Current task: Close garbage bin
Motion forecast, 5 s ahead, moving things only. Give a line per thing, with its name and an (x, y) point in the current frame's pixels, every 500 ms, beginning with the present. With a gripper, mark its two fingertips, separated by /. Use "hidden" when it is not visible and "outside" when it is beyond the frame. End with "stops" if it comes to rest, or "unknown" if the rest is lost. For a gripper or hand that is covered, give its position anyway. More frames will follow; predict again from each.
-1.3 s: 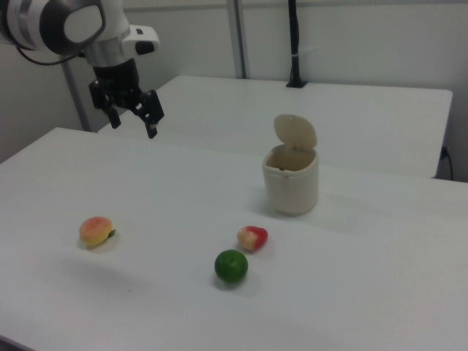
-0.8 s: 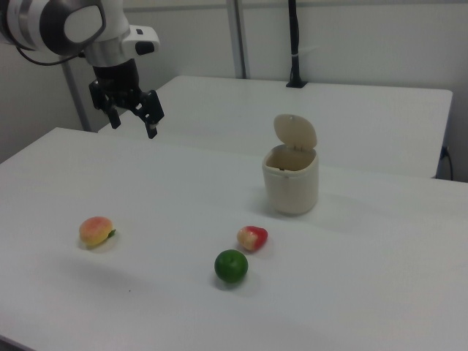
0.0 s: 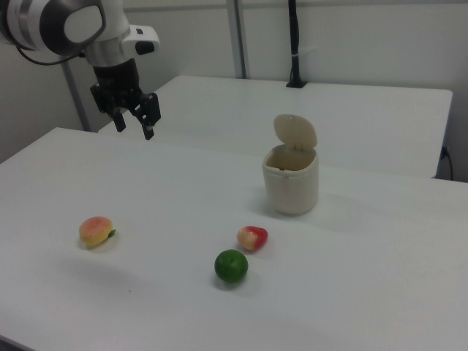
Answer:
cream garbage bin lid: (295, 132) (295, 132) (295, 132) (295, 132) (295, 132) (295, 132) (295, 132) (295, 132) (294, 133) (293, 136) (293, 145)
gripper: (150, 136)/(124, 130) (145, 136)/(132, 133) (139, 134)/(139, 134) (178, 117)/(178, 117) (232, 97)/(232, 97) (278, 87)/(278, 87) (298, 98)/(298, 98) (302, 109)/(302, 109) (300, 116)/(300, 116) (297, 121)/(296, 120) (290, 143)/(290, 143)

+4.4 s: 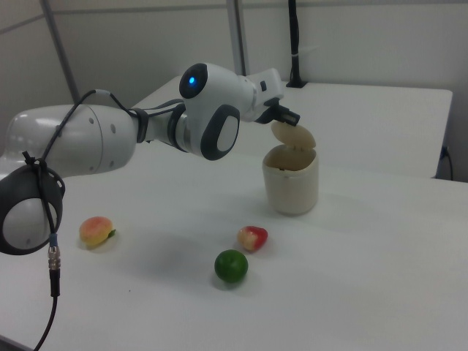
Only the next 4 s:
cream garbage bin lid: (293, 135) (293, 144) (292, 154) (292, 159) stops
gripper: (297, 119)/(297, 119) (291, 140)/(291, 140) (284, 159)/(284, 159) (284, 162)/(284, 162) (285, 161)/(284, 161) (265, 142)/(262, 141) (212, 130)/(187, 115) (146, 121)/(121, 104) (128, 127)/(97, 115)

